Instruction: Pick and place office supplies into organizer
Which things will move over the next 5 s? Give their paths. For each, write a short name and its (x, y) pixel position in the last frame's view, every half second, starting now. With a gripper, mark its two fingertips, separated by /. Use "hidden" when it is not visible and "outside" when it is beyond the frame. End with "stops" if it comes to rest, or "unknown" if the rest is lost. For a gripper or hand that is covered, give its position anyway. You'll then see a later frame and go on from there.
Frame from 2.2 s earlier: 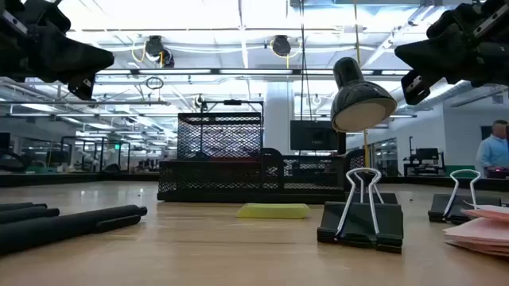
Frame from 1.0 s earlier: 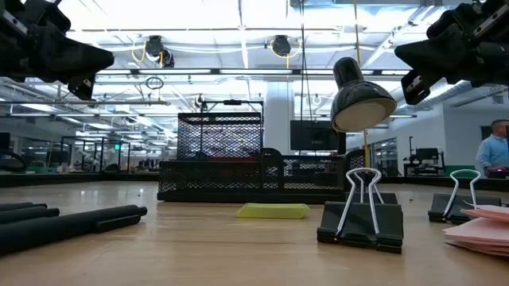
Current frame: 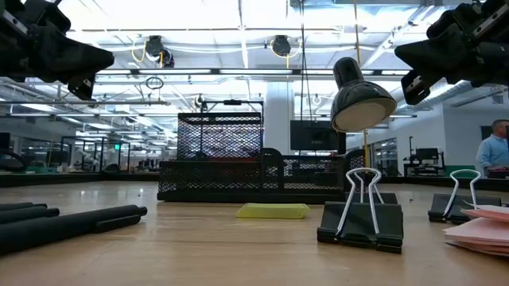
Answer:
robot's right gripper: (398, 58)/(398, 58) (398, 58)/(398, 58) (398, 58)/(398, 58) (398, 58)/(398, 58) (398, 58)/(398, 58) (398, 58)/(398, 58) (398, 51)/(398, 51) (398, 44)/(398, 44) outside outside outside

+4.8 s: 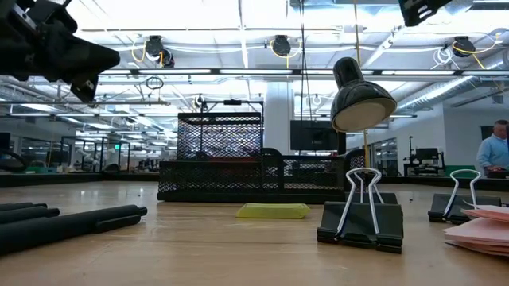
black binder clip: (464, 203) (464, 203) (464, 203) (464, 203) (464, 203) (464, 203) (464, 203) (464, 203) (462, 203) (452, 199) (450, 162)
robot's left gripper: (120, 59)/(118, 55) (120, 76)/(117, 72) (122, 69)/(119, 65) stops
robot's right gripper: outside outside/(435, 24) (499, 25)/(461, 79) (471, 107)/(453, 144) (461, 129)/(447, 157) (455, 135)/(442, 159) (464, 160)/(449, 182) (452, 159)/(439, 179) (458, 164)/(444, 182) (451, 171)/(450, 172) (450, 141)/(450, 142)

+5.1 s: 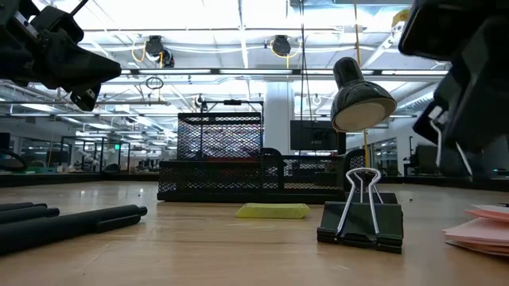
black binder clip: (449, 153) (321, 57) (253, 72) (203, 114) (213, 134) (220, 151) (221, 167) (221, 179) (221, 184) stops
robot's right gripper: (447, 125)/(447, 125) (328, 15)/(328, 15) (264, 57)/(264, 57) (215, 101)/(215, 101) (223, 121)/(223, 121) (230, 133)/(230, 133) (230, 142)/(230, 142) (230, 152)/(230, 152) (230, 155)/(230, 154) (232, 108)/(235, 108) (344, 77)/(327, 91)

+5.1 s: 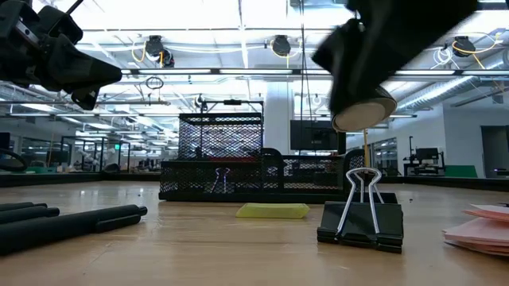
black binder clip: (369, 202) (369, 202) (369, 202) (375, 201) (368, 184) (289, 81) (219, 59) (207, 131) (210, 155) (214, 164) (216, 172)
robot's right gripper: (356, 92)/(337, 104) (379, 172)/(354, 178) (362, 163)/(344, 171) (368, 168)/(360, 172) (362, 164)/(361, 164) outside (219, 42)/(219, 42) (208, 118)/(209, 118) (212, 133)/(212, 133) (218, 146)/(218, 146) (222, 153)/(223, 151)

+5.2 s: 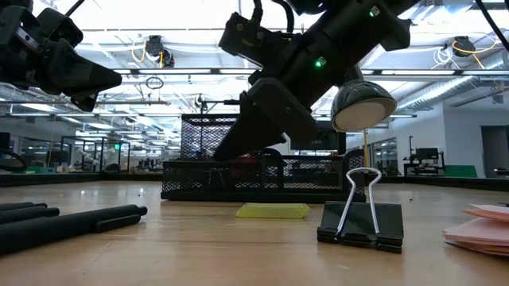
black binder clip: (361, 218) (361, 218) (361, 218) (361, 218) (361, 218) (361, 218) (361, 218) (364, 217) (364, 208) (332, 190) (271, 171)
robot's right gripper: (220, 151)/(222, 148) (211, 122)/(216, 118) outside (319, 41)/(311, 80) (339, 79)/(334, 119) (359, 117)/(346, 151) (363, 150)/(353, 173) (362, 193)/(353, 208) (360, 197)/(356, 202) (293, 34)/(293, 35) outside

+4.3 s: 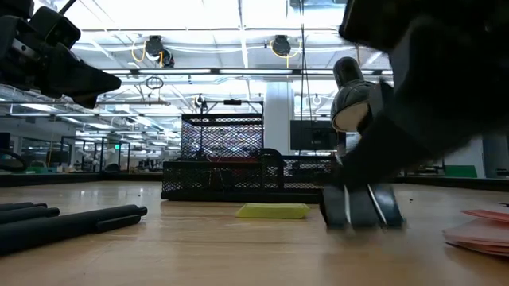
black binder clip: (224, 185) (224, 185) (224, 185) (225, 185) (229, 185) (233, 185) stops
black binder clip: (216, 176) (216, 176) (216, 176) (217, 176) (222, 176) (226, 176) stops
black binder clip: (360, 199) (299, 180) (238, 161) (189, 148) (190, 161) (193, 173) (199, 184) stops
black mesh desk organizer: (258, 165) (258, 165) (258, 165) (258, 165) (262, 165) (265, 165) stops
robot's right gripper: (341, 155)/(340, 157) outside (200, 77)/(200, 77) (185, 134)/(185, 134) (189, 144)/(189, 144) (192, 153)/(192, 153) (189, 151)/(194, 149) (190, 71)/(195, 76) (242, 50)/(242, 70) (250, 92)/(251, 112) (268, 125)/(272, 133)

